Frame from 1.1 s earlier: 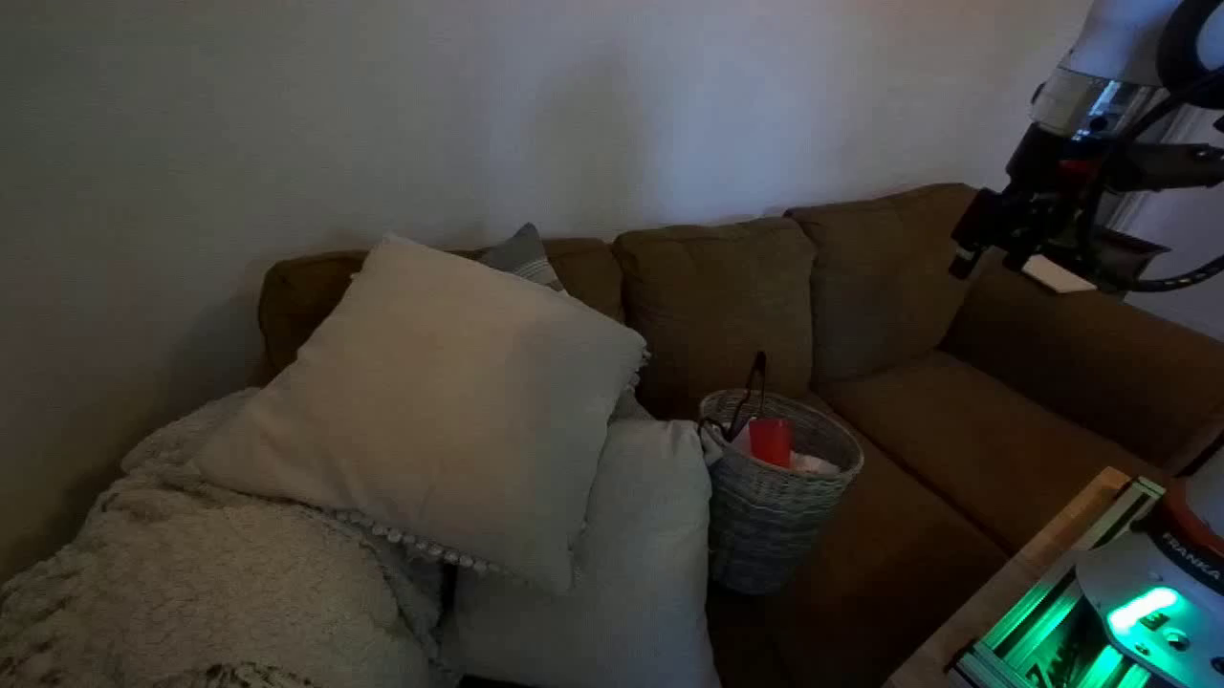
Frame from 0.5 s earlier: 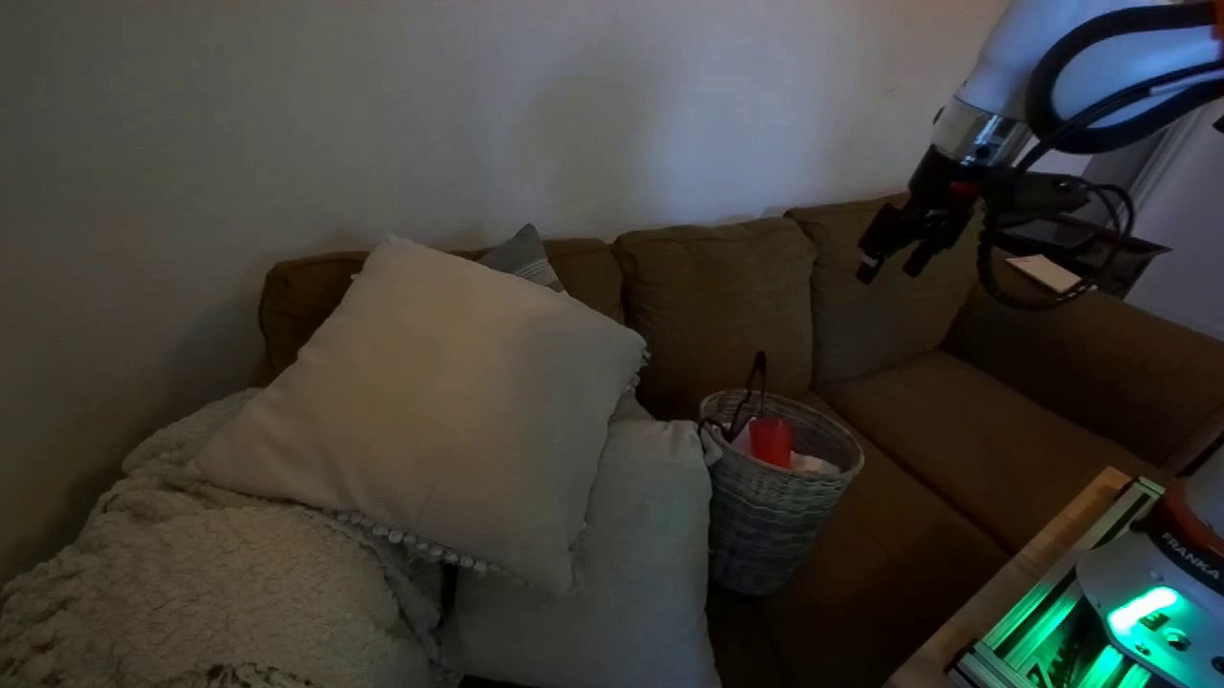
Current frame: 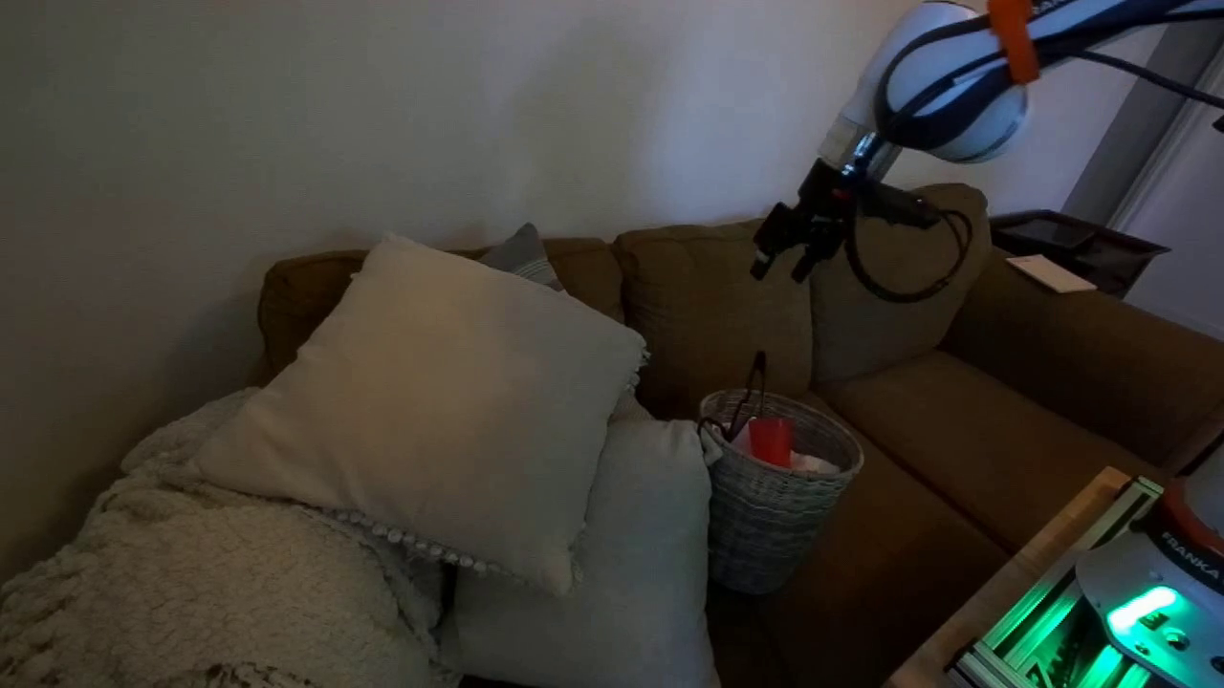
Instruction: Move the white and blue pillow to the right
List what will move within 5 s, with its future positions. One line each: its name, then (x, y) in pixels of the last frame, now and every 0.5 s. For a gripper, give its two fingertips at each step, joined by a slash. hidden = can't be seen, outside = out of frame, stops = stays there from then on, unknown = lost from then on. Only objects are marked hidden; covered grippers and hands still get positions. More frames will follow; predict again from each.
white and blue pillow: (446, 409) (446, 409) (446, 409) (446, 409) (446, 409) (446, 409) (445, 409) (442, 407) (437, 398) (445, 384) (501, 328)
gripper: (793, 280)/(756, 278) (750, 286)/(713, 278) (738, 279)/(707, 264) (712, 302)/(698, 290) (679, 359)/(672, 357) (658, 358)/(655, 350) (632, 364)/(639, 351) (610, 363)/(624, 349) (603, 324)/(609, 320) (596, 306)/(599, 303) (598, 207)/(601, 205)

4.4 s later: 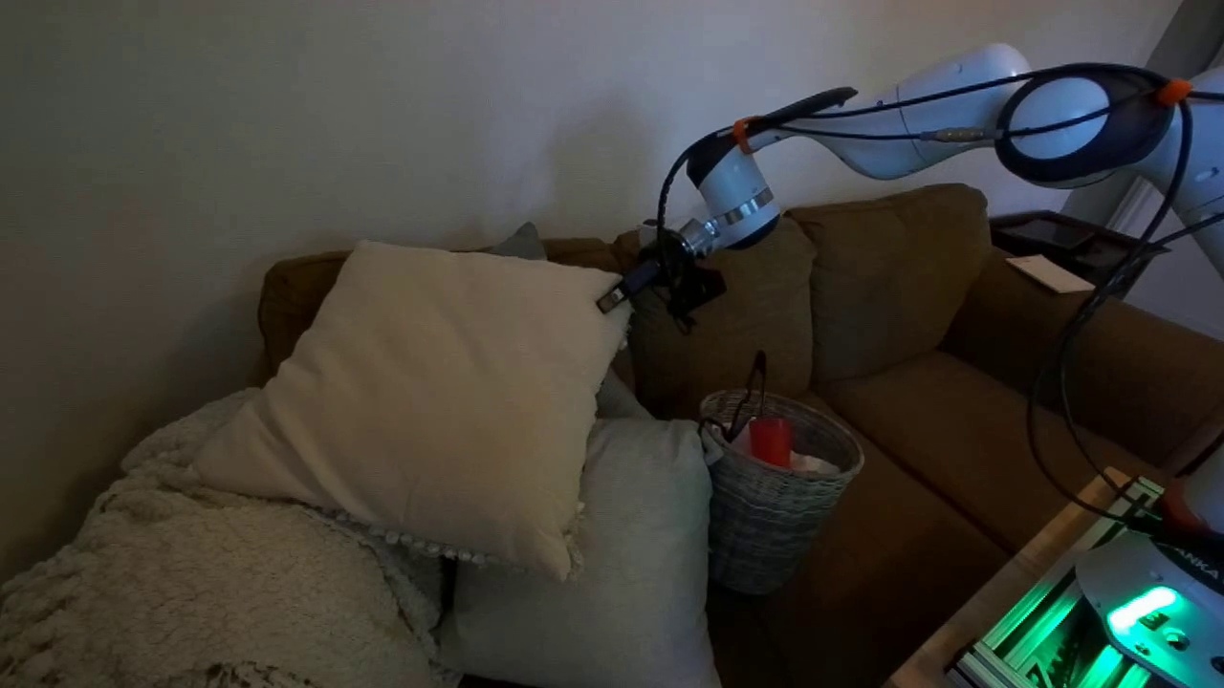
white and blue pillow: (434, 396) (490, 339) (545, 283) (589, 271) (659, 228) (793, 173) (898, 125) (984, 154) (1005, 209) (995, 271) (986, 333)
gripper: (599, 316)/(602, 313) (591, 227)/(594, 226) (650, 157)/(651, 157) (694, 155)/(694, 154) (738, 105)/(737, 106) (833, 31)/(830, 33) outside outside (1056, 29)/(1047, 34) (1074, 82)/(1065, 89) (1066, 181)/(1058, 188)

